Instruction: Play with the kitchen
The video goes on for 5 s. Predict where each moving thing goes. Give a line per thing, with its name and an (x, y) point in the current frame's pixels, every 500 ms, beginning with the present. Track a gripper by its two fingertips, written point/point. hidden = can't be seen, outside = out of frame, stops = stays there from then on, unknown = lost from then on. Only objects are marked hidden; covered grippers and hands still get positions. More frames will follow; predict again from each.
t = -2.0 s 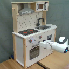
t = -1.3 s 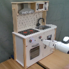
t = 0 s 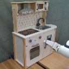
gripper: (45, 41)/(47, 44) (44, 42)/(46, 45) (43, 43)/(45, 46) (42, 42)/(43, 47) (41, 42)/(42, 46) (41, 41)/(41, 47) (40, 42)/(40, 48) (41, 43)/(40, 48) (42, 43)/(42, 48) (41, 42)/(41, 47) (40, 42)/(41, 47)

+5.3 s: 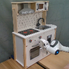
white oven door with window and grey handle: (35, 53) (35, 53) (36, 53) (36, 54) (37, 55) (38, 55) (38, 56) stops
gripper: (39, 42)/(40, 47) (37, 42)/(38, 47) (37, 45)/(37, 45) (39, 45)/(39, 45) (40, 46)/(40, 46) (41, 47)/(41, 47) (41, 48)/(41, 48) (41, 48)/(41, 48) (41, 48)/(41, 48) (42, 46)/(42, 49) (43, 43)/(43, 49)

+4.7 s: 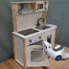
gripper: (42, 44)/(42, 50) (44, 44)/(44, 49) (45, 44)/(45, 49) (46, 41)/(46, 46) (46, 38)/(47, 44) (46, 34)/(48, 40) (47, 32)/(49, 38) (47, 31)/(50, 36) (48, 28)/(51, 33) (49, 25)/(52, 30) (50, 23)/(54, 28)

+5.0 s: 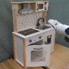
gripper: (50, 23)/(54, 28) (50, 23)/(55, 27) (51, 24)/(56, 28) (52, 25)/(58, 28) (53, 26)/(59, 29) (53, 29)/(59, 32) (52, 32)/(59, 34) (51, 34)/(58, 35) (50, 35)/(56, 36) (48, 36)/(54, 37) (46, 37)/(52, 37)

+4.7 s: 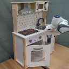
gripper: (47, 37)/(53, 37) (46, 38)/(52, 38) (44, 39)/(50, 39) (43, 40)/(48, 40) (42, 41)/(47, 41) (44, 41)/(44, 41) (43, 41)/(43, 41) (43, 42)/(43, 42) (44, 44)/(44, 44) (45, 45)/(45, 45) (46, 46)/(46, 46)

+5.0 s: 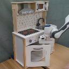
white oven door with window and grey handle: (38, 56) (38, 56) (38, 56) (38, 56) (38, 56) (38, 57) (38, 59) (38, 59) stops
gripper: (46, 46)/(46, 46) (45, 47)/(45, 47) (45, 48)/(45, 48) (44, 48)/(44, 48) (44, 49)/(44, 49) (44, 51)/(44, 51) (45, 53)/(45, 53) (46, 53)/(46, 53) (46, 51)/(46, 51) (46, 48)/(46, 48) (46, 47)/(46, 47)

